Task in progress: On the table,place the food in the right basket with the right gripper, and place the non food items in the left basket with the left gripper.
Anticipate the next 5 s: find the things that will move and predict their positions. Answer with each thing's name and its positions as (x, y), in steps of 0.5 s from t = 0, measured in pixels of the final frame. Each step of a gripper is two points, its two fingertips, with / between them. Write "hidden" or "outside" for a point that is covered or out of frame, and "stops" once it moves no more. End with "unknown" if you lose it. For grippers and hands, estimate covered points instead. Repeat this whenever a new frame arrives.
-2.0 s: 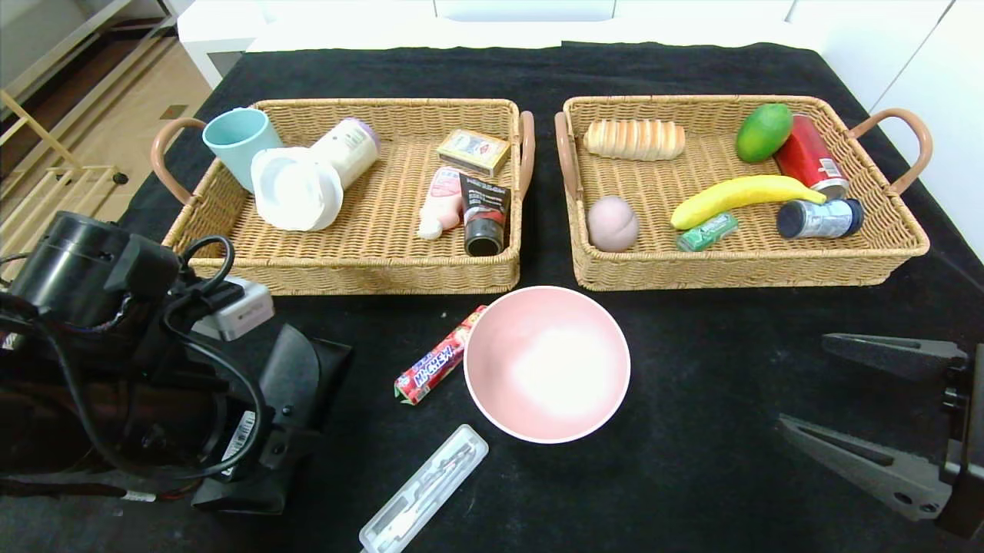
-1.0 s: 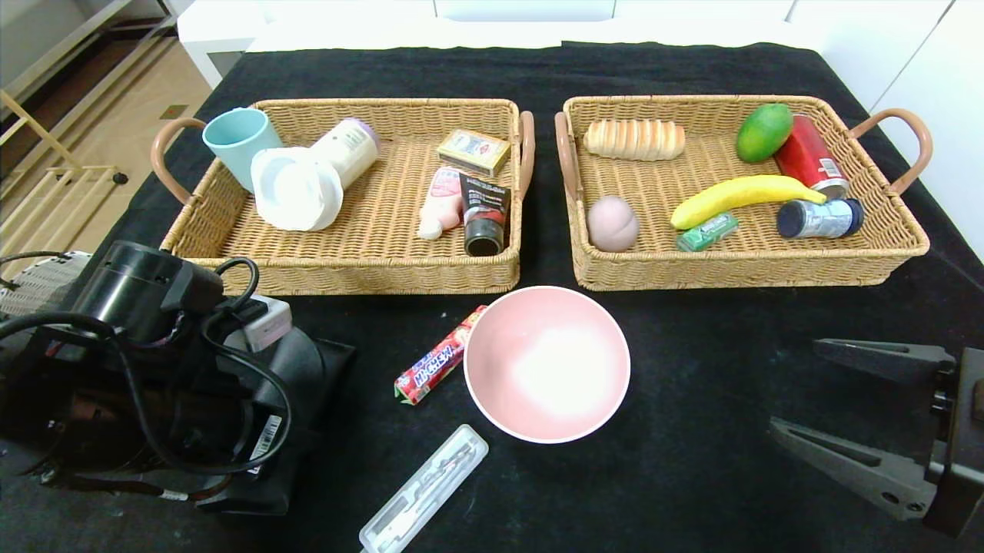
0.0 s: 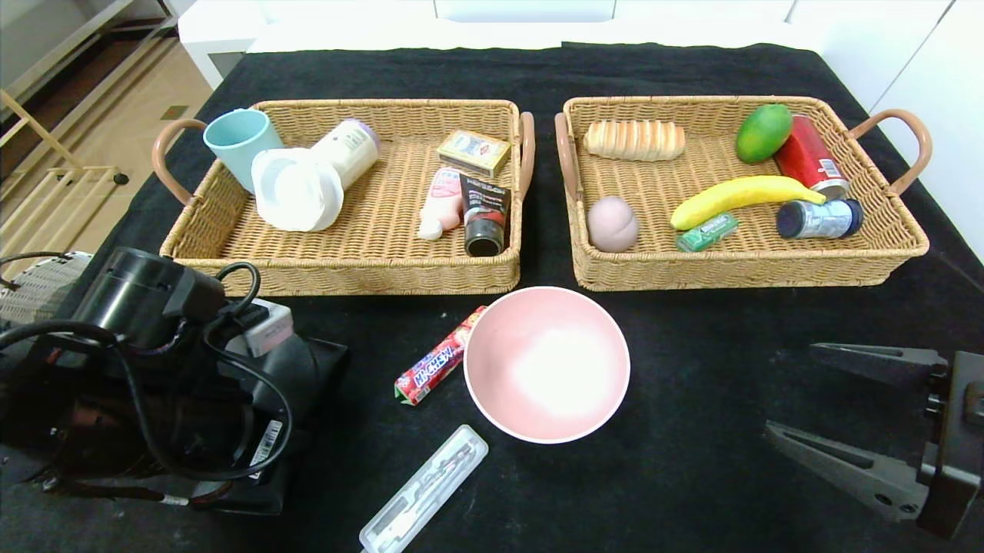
black wallet: (275, 421) (270, 395) (278, 328) (310, 241) (343, 154) (357, 143) (364, 161) (370, 179) stops
robot's left gripper: (264, 434)/(300, 446) (264, 413)/(301, 425) (255, 325)/(293, 334) (297, 195)/(335, 197) (341, 148)/(376, 149) (372, 157)/(404, 159) (361, 159)/(419, 161) (353, 172)/(425, 181) (344, 268)/(421, 306) (327, 377)/(399, 449) (341, 421)/(406, 506)
robot's right gripper: (776, 426)/(818, 352) (775, 427)/(817, 352) (777, 427)/(819, 352) (781, 425)/(823, 349) (785, 422)/(827, 346) (792, 421)/(834, 344) (794, 423)/(835, 345) stops

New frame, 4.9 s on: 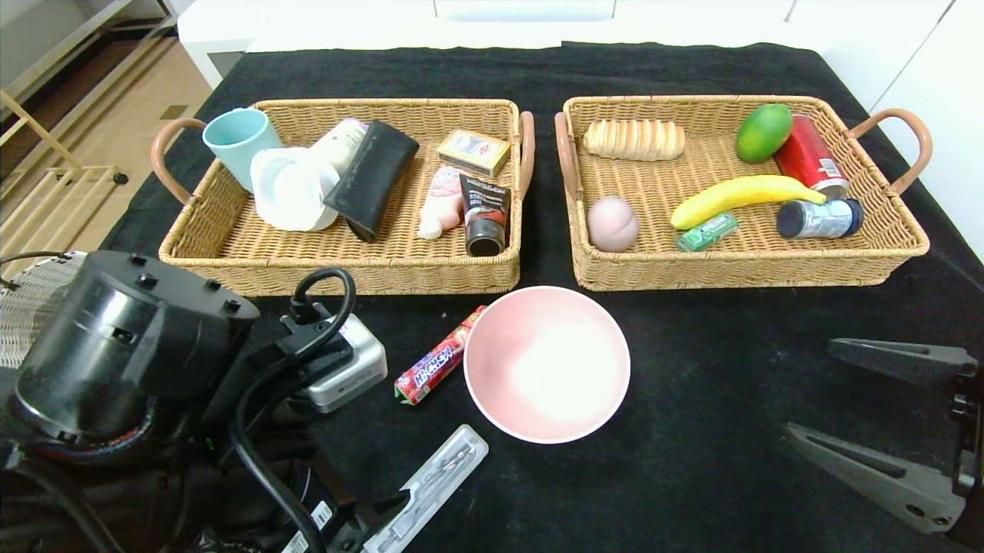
clear plastic case: (424, 492) (424, 492) (424, 492) (425, 492) (426, 495) (426, 496) (427, 495) (427, 495) (425, 494) (410, 488) (397, 458)
robot's left gripper: (333, 414)/(400, 497) (360, 436)/(421, 526) (376, 448)/(434, 538) (380, 450)/(437, 539) (384, 452)/(440, 540) (384, 456)/(440, 544) (396, 476)/(427, 525) (400, 486)/(420, 517) (399, 487)/(419, 519) (390, 482)/(411, 513) (376, 467)/(401, 496)

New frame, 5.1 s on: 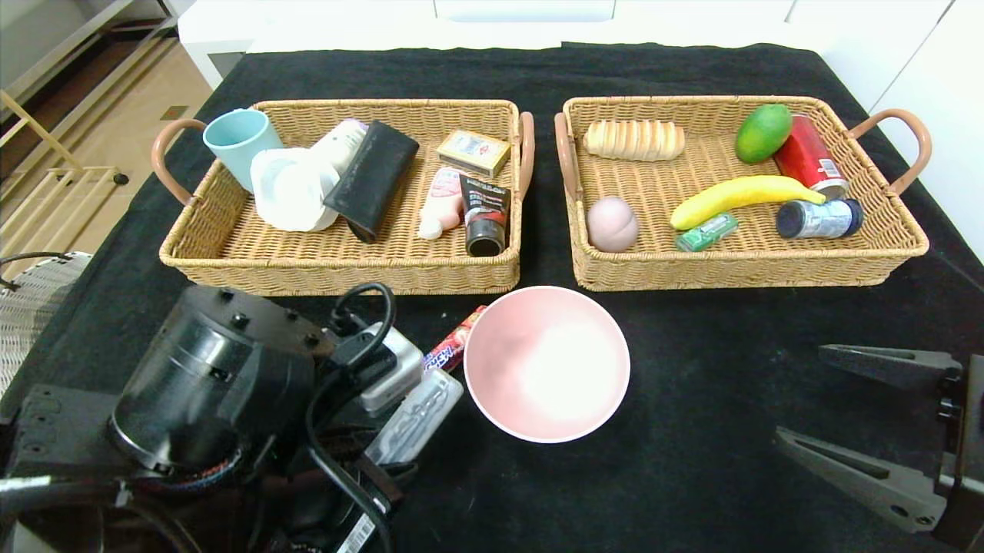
clear plastic case: (394, 450) (385, 335) (401, 240) (420, 180) (424, 163) (424, 158) (444, 207) (452, 212) (452, 212) (452, 212) hidden
robot's left gripper: (380, 438)/(407, 464) (370, 332)/(400, 346) (382, 248)/(415, 256) (403, 185)/(436, 189) (410, 172)/(441, 175) (406, 165)/(435, 167) (395, 171)/(455, 176) (406, 202)/(481, 212) (420, 257)/(504, 282) (428, 314)/(516, 349) (453, 338)/(538, 377)

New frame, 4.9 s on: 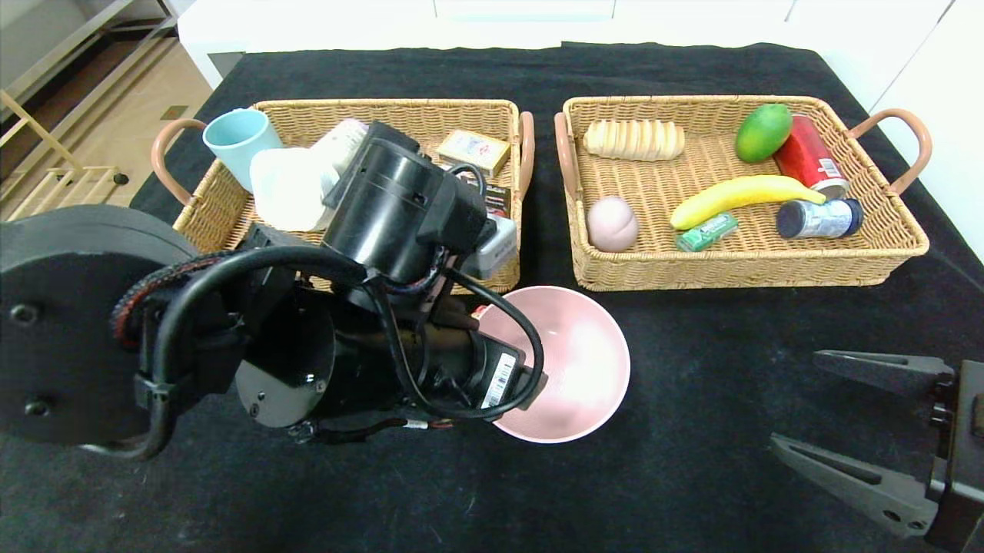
pink bowl: (546, 364) (546, 364) (546, 364) (553, 376) (567, 407) (566, 406) (565, 402) (545, 360) (500, 292) (438, 231) (398, 168)
robot's left gripper: (452, 336)/(537, 375) (457, 347)/(541, 384) (461, 350)/(544, 387) (480, 362)/(519, 380) (493, 376)/(500, 379) (492, 380)/(499, 383) (492, 374)/(499, 377) (479, 333)/(486, 335) (434, 268)/(441, 269) (376, 229)/(382, 228) (338, 174)/(344, 173)

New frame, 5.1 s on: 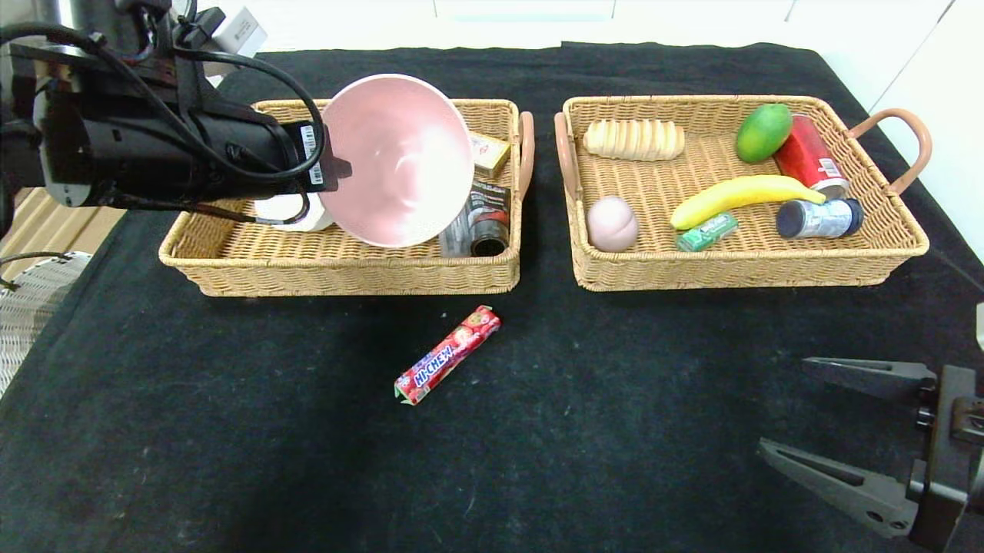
pink bowl: (394, 160) (399, 150) (397, 172) (388, 195) stops
robot's left gripper: (337, 170)/(343, 169) (343, 158)/(349, 158) (329, 160)/(369, 155) (308, 163)/(372, 158) (337, 210)/(409, 236) (365, 305)/(431, 363) (388, 330)/(451, 390) (413, 324)/(475, 378) (417, 326)/(469, 371) (439, 349)/(448, 357) (439, 351)/(449, 360)

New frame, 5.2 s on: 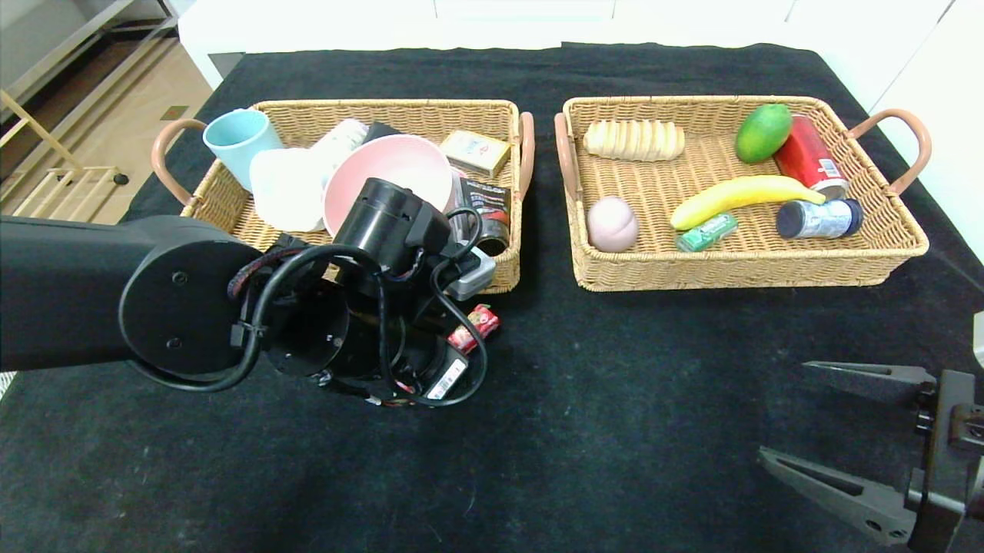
Hi-Chew candy pack: (446, 355) (449, 352) (490, 327) (577, 344) (614, 361) (627, 370) (632, 376) stops
robot's left gripper: (439, 352)/(449, 361) (440, 348)/(452, 356) (484, 325)/(498, 327) (574, 336)/(589, 336) (611, 354)/(625, 355) (623, 370)/(637, 371) (609, 368)/(653, 373) (577, 357)/(650, 372) (511, 348)/(582, 400) (410, 370)/(468, 441) (393, 376)/(449, 447)
robot's right gripper: (769, 452)/(810, 370) (774, 447)/(815, 366) (796, 427)/(839, 344) (806, 407)/(850, 329) (812, 408)/(855, 328) (809, 416)/(851, 334) (800, 424)/(841, 343) (796, 430)/(836, 348) (790, 433)/(830, 352) (776, 432)/(819, 355) (756, 428)/(806, 359)

